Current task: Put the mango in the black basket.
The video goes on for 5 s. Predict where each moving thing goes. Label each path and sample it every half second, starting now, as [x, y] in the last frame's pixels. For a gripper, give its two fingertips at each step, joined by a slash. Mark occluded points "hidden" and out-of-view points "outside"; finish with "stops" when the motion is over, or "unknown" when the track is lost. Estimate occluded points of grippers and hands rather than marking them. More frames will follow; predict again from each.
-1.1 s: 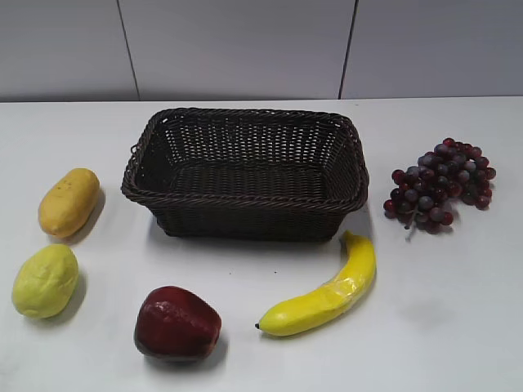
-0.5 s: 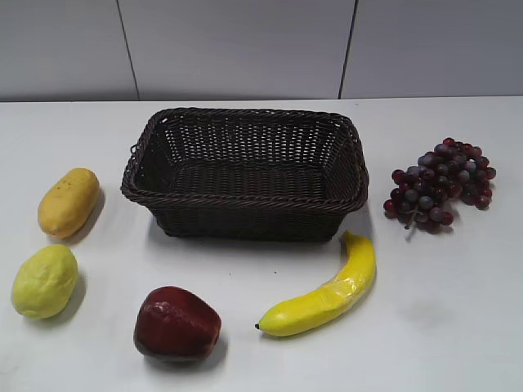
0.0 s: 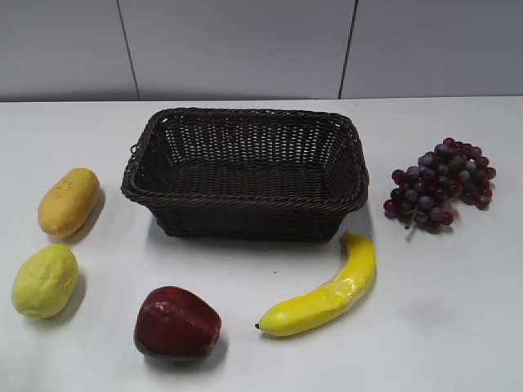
orange mango: [69, 203] [69, 203] [69, 203] [69, 204] [74, 132] [156, 112] [219, 136] [225, 162] [230, 185] stops
robot's left gripper: outside outside [22, 190]/[73, 203] [50, 212]/[94, 223] [44, 183]/[83, 193] [138, 81]/[176, 94] [219, 159]/[252, 176] [194, 95]/[234, 121] outside/[45, 15] outside outside

